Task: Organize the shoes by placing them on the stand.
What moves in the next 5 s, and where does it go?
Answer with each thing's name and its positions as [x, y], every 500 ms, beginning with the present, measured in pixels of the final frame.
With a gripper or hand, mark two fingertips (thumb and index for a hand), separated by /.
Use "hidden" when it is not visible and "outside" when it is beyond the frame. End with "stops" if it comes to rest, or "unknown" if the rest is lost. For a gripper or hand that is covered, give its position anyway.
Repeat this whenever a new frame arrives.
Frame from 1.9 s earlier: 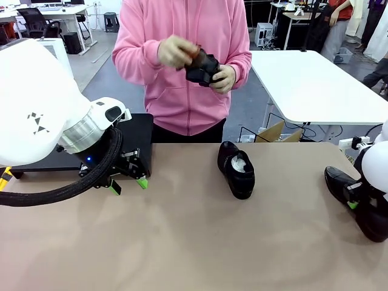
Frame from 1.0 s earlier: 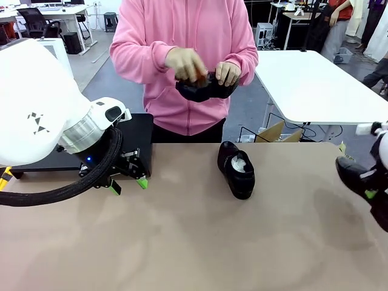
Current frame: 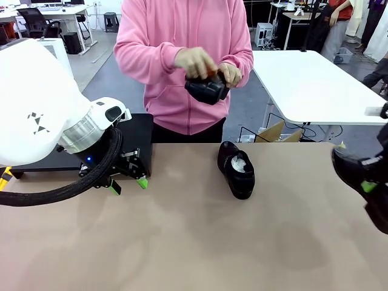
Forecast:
black leather shoe: [367, 189] [305, 198] [267, 211] [235, 225] [204, 239] stops
black leather shoe: [207, 87] [208, 81] [216, 72] [225, 62] [233, 52] [240, 46] [250, 40] [253, 44] [255, 39] [258, 38] [249, 43]
brown wooden shoe brush: [206, 73] [197, 70] [200, 63] [206, 56] [212, 49] [213, 48] [210, 51] [208, 52] [204, 51] [202, 50] [213, 53]
hand on the left: [208, 63]/[216, 70] [202, 61]/[208, 72] [204, 55]/[209, 63] [208, 47]/[213, 50] [212, 40]/[217, 37] [213, 38]/[218, 40] [212, 42]/[215, 51] [210, 44]/[212, 52] [205, 42]/[208, 55] [202, 44]/[204, 56] [215, 43]/[222, 43]
hand on the right: [219, 70]/[227, 82] [220, 67]/[225, 79] [228, 67]/[225, 75] [237, 68]/[225, 70] [246, 69]/[226, 65] [251, 64]/[233, 59] [258, 60]/[245, 53] [266, 65]/[249, 57] [263, 56]/[246, 47] [276, 56]/[263, 50] [276, 47]/[263, 49]
robot's left gripper: [145, 186]/[121, 191] [145, 186]/[121, 191] [145, 186]/[121, 191] [145, 186]/[121, 191] [145, 186]/[121, 191] [145, 186]/[121, 191] [145, 186]/[121, 191] [145, 186]/[121, 191] [149, 190]/[124, 194] [181, 230]/[152, 234] [190, 245]/[160, 246]
robot's right gripper: [368, 188]/[366, 188] [301, 183]/[299, 183] [230, 211]/[228, 211] [201, 233]/[199, 233] [202, 238]/[194, 237] [205, 228]/[180, 222] [212, 230]/[177, 221] [212, 230]/[177, 221] [224, 223]/[190, 213] [307, 186]/[270, 170] [305, 190]/[267, 174]

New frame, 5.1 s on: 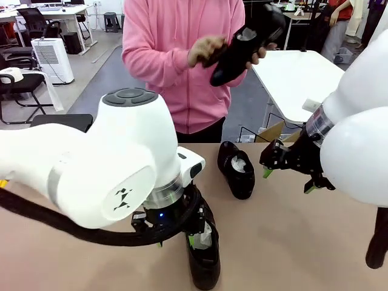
black leather shoe: [202, 240] [202, 240] [202, 240] [202, 239] [189, 227] [144, 180] [129, 140] [127, 133] [125, 129] [126, 130] [126, 133]
black leather shoe: [247, 44] [244, 49] [248, 51] [250, 51] [246, 48] [240, 47] [245, 45] [239, 55] [235, 66] [236, 76] [233, 82]
brown wooden shoe brush: [215, 54] [224, 41] [221, 48] [218, 51] [217, 48] [217, 45] [215, 48] [217, 51] [208, 59] [184, 75] [172, 85]
hand on the left: [217, 42]/[226, 41] [227, 29]/[236, 27] [225, 37]/[233, 35] [222, 40]/[229, 40] [220, 39]/[229, 41] [219, 38]/[226, 38] [218, 39]/[225, 46] [221, 40]/[228, 42] [212, 47]/[218, 49] [186, 65]/[189, 72] [173, 77]/[175, 86]
hand on the right: [276, 45]/[263, 49] [268, 48]/[258, 53] [272, 58]/[260, 59] [271, 65]/[257, 63] [264, 66]/[248, 60] [250, 65]/[234, 56] [256, 60]/[239, 50] [258, 65]/[244, 63] [254, 68]/[243, 75] [241, 67]/[235, 86] [231, 65]/[228, 92]
robot's left gripper: [192, 241]/[164, 242] [203, 241]/[175, 244] [200, 250]/[184, 252] [192, 252]/[191, 252] [182, 241]/[181, 241] [125, 187]/[124, 187] [119, 149]/[118, 149] [119, 136]/[118, 137] [114, 137]/[113, 138] [116, 141]/[115, 141] [119, 139]/[112, 140]

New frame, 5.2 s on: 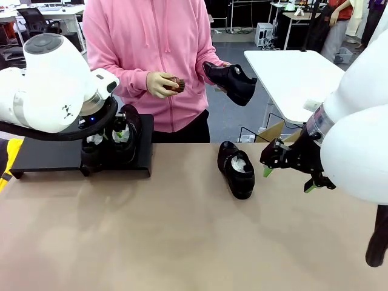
black leather shoe: [231, 82] [253, 114] [267, 160] [269, 168] stops
brown wooden shoe brush: [174, 85] [173, 89] [178, 98] [182, 100] [178, 99] [172, 99] [167, 100] [167, 101] [173, 102] [176, 100] [178, 100]
hand on the left: [176, 77]/[178, 86] [174, 80]/[176, 92] [181, 90]/[178, 101] [184, 92]/[182, 105] [180, 91]/[178, 104] [174, 91]/[174, 105] [168, 92]/[168, 106] [169, 94]/[168, 108] [175, 95]/[174, 109] [178, 94]/[175, 108] [180, 94]/[177, 108]
hand on the right: [229, 64]/[225, 91] [251, 103]/[261, 107] [261, 143]/[276, 152] [266, 146]/[278, 152] [260, 134]/[271, 138] [246, 130]/[255, 133] [227, 132]/[233, 135] [219, 134]/[224, 138] [226, 136]/[231, 140] stops
robot's left gripper: [121, 136]/[110, 137] [121, 133]/[109, 135] [121, 134]/[109, 136] [121, 134]/[109, 136] [113, 120]/[100, 122] [110, 164]/[95, 166] [85, 182]/[69, 184] stops
robot's right gripper: [304, 189]/[267, 173] [304, 189]/[266, 173] [304, 189]/[266, 173] [304, 189]/[266, 173] [304, 190]/[267, 173] [304, 190]/[266, 173] [304, 189]/[266, 173] [302, 184]/[264, 170] [270, 159]/[235, 152] [254, 153]/[225, 151] [258, 156]/[231, 154]

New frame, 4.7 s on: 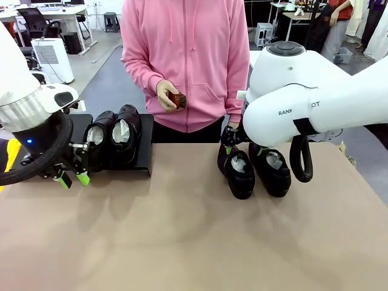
black leather shoe: [236, 170] [236, 170] [236, 170] [236, 169] [235, 169] [234, 169] [212, 167] [174, 207] [164, 220] [168, 229] [168, 229]
robot's right gripper: [257, 154]/[229, 152] [259, 156]/[233, 154] [261, 160]/[242, 159] [258, 170]/[240, 169] [251, 172]/[241, 172] [247, 172]/[246, 172] [225, 161]/[224, 161] [184, 216]/[183, 216] [175, 227]/[174, 226] [185, 235]/[168, 231] [197, 231]/[164, 223]

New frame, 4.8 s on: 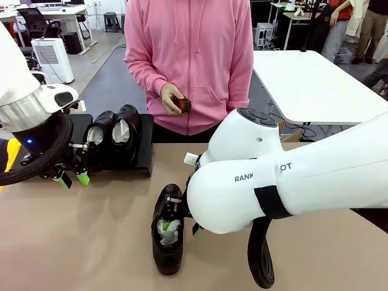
robot's left gripper: [86, 183]/[70, 185] [86, 183]/[70, 185] [86, 183]/[70, 185] [87, 184]/[71, 186] [122, 209]/[105, 209] [159, 225]/[142, 225] [194, 225]/[177, 226] [193, 229]/[177, 228] [191, 228]/[176, 227] [188, 229]/[177, 228] [180, 228]/[178, 228]
robot's right gripper: [192, 233]/[165, 227] [197, 233]/[164, 225] [197, 234]/[164, 226] [211, 219]/[179, 209] [274, 189]/[243, 173] [267, 195]/[235, 180] stops

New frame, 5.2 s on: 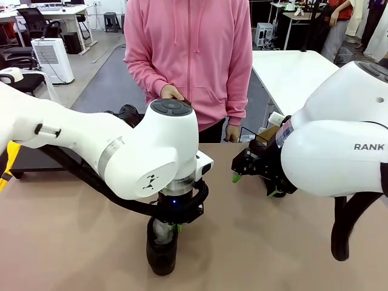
black leather shoe: [163, 229] [109, 174] [72, 143] [47, 129] [28, 117] [30, 119] [30, 117] [35, 123] [35, 127] [34, 132] [35, 135]
robot's left gripper: [179, 229]/[177, 229] [143, 194]/[141, 194] [58, 99]/[56, 99] [31, 105]/[29, 105] [41, 116]/[39, 116] [43, 117]/[41, 117] [38, 117]/[37, 117] [45, 122]/[44, 122] [44, 128]/[42, 127] [46, 131]/[35, 129] [51, 124]/[25, 119]

